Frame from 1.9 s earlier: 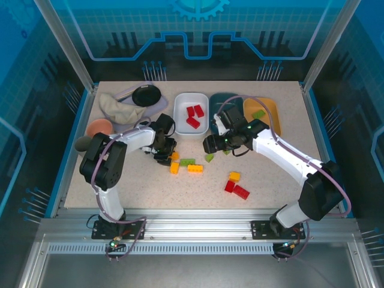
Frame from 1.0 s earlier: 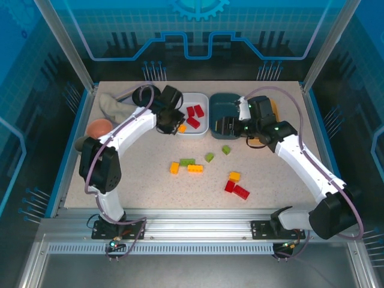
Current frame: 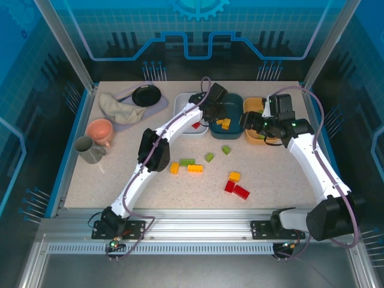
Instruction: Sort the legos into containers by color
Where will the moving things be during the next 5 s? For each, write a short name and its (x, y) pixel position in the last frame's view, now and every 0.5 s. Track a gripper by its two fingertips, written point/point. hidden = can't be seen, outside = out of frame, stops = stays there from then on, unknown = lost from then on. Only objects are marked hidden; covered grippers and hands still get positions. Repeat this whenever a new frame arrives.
robot's left gripper: (215, 118)/(222, 116) (216, 114)/(228, 111) (184, 120)/(200, 113) (166, 169)/(182, 164) (154, 173)/(171, 167) (139, 177)/(156, 168) (139, 177)/(156, 168) (140, 177)/(157, 168) (141, 176)/(158, 167) (154, 172)/(170, 164) (183, 151)/(198, 144)
robot's right gripper: (243, 121)/(257, 126) (243, 125)/(258, 129) (226, 165)/(242, 164) (231, 179)/(247, 180) (205, 167)/(222, 163) (193, 164)/(209, 157) (202, 158)/(215, 153) (202, 159)/(217, 158) (207, 157)/(214, 159) (212, 152)/(215, 152) (250, 129)/(253, 130)

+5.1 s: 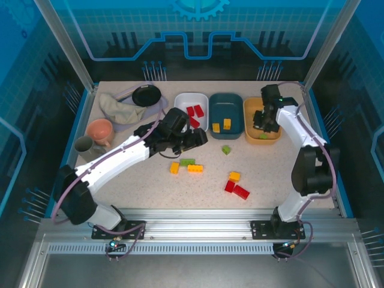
short red lego brick: (230, 187) (230, 187) (230, 187) (230, 187) (230, 187) (227, 186) (221, 183) (211, 169) (203, 148) hidden (187, 128)
robot's left gripper: (189, 147)/(204, 140) (207, 141)/(222, 135) (209, 149)/(224, 144) (221, 172)/(238, 174) (220, 185)/(234, 187) (221, 185)/(232, 188) (211, 183)/(222, 185) (211, 181)/(218, 182) (190, 130)/(197, 128) (183, 125)/(189, 123) (183, 121)/(196, 116)
robot's right gripper: (258, 128)/(261, 129) (261, 126)/(270, 129) (253, 111)/(266, 114) (254, 152)/(271, 155) (255, 150)/(272, 153) (254, 150)/(271, 153) (252, 149)/(269, 152) (250, 149)/(266, 152) (231, 138)/(244, 143) (225, 131)/(236, 138) (218, 139)/(233, 141)

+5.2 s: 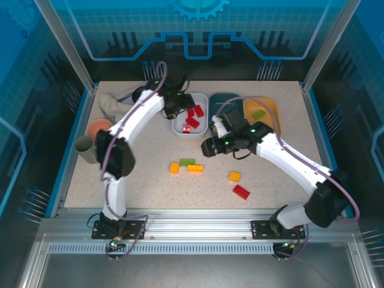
yellow lego brick: (174, 168) (174, 168) (175, 168) (176, 169) (200, 136) (216, 116) (220, 113) (224, 111) stops
robot's left gripper: (176, 115)/(190, 108) (135, 168)/(148, 155) (125, 179)/(137, 164) (125, 179)/(137, 165) (138, 172)/(151, 160) (175, 151)/(189, 143) (179, 149)/(194, 142) (202, 158)/(217, 154) (231, 192)/(246, 185) (234, 196)/(245, 186) (237, 193)/(242, 188)
robot's right gripper: (205, 150)/(220, 146) (182, 168)/(193, 154) (171, 174)/(180, 160) (172, 171)/(177, 164) (176, 153)/(182, 147) (222, 106)/(229, 106) (218, 108)/(231, 109) (227, 118)/(241, 118) (244, 157)/(258, 156) (252, 162)/(267, 160) (253, 163)/(268, 161)

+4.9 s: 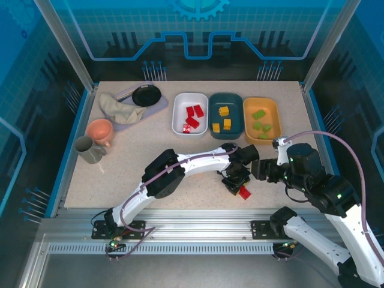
long red lego brick: (243, 191) (242, 182) (203, 121) (191, 118) (182, 116) (181, 119) hidden hidden hidden hidden hidden
small green lego brick: hidden hidden (226, 149) (226, 149) (226, 149) (226, 149) hidden hidden hidden (250, 122) (249, 121)
robot's left gripper: (237, 193)/(242, 188) (236, 182)/(241, 178) (199, 122)/(203, 117) (180, 103)/(186, 100) (176, 114)/(182, 112) (175, 113)/(189, 110) (171, 112)/(187, 105) (166, 140)/(183, 134) (179, 141)/(197, 138) (187, 147)/(204, 145) (206, 162)/(221, 158)
robot's right gripper: (253, 163)/(268, 161) (254, 159)/(270, 158) (231, 133)/(244, 134) (216, 125)/(230, 126) (213, 127)/(227, 128) (219, 148)/(233, 145) (220, 151)/(230, 147) (222, 152)/(225, 150) (250, 122)/(254, 122) (249, 120)/(257, 121) (240, 120)/(254, 120)

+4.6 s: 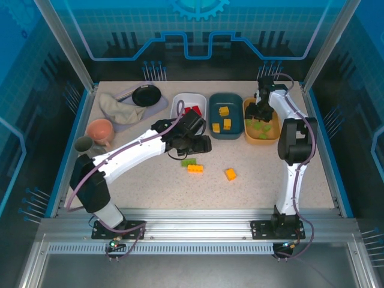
small yellow lego brick: (230, 174) (230, 174) (231, 174) (230, 171) (226, 150) (223, 130) (219, 114) stops
robot's left gripper: (190, 150)/(207, 148) (210, 167)/(226, 163) (221, 184)/(237, 178) (226, 177)/(233, 174) (223, 149)/(228, 146) (223, 108)/(228, 105) (214, 116)/(219, 114) (214, 116)/(222, 112) (203, 109)/(215, 101) (137, 149)/(147, 133) (128, 169)/(138, 152)
robot's right gripper: (248, 119)/(259, 121) (233, 131)/(248, 129) (251, 159)/(267, 158) (255, 164)/(271, 164) (250, 159)/(267, 160) (248, 133)/(261, 140) (245, 130)/(257, 137) (244, 131)/(257, 137) (226, 140)/(241, 139) (185, 164)/(199, 150) (185, 170)/(195, 156)

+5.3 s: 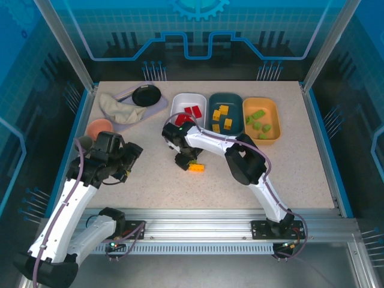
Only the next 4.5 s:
long green lego brick: (190, 161) (194, 157) (207, 146) (241, 118) (265, 116) (269, 117) (269, 119) hidden (269, 119) (269, 119)
robot's left gripper: (130, 169)/(139, 153) (133, 168)/(142, 151) (143, 167)/(154, 153) (167, 155)/(180, 144) (194, 142)/(209, 133) (200, 142)/(216, 135) (189, 147)/(206, 143) (157, 176)/(172, 166) (148, 187)/(161, 173) (148, 184)/(161, 171)
robot's right gripper: (187, 166)/(196, 155) (191, 161)/(197, 155) (193, 157)/(197, 153) (235, 117)/(241, 116) (267, 114)/(274, 114) (263, 115)/(275, 116) (248, 99)/(263, 100) (196, 166)/(208, 154) (195, 174)/(204, 163) (198, 169)/(200, 166)

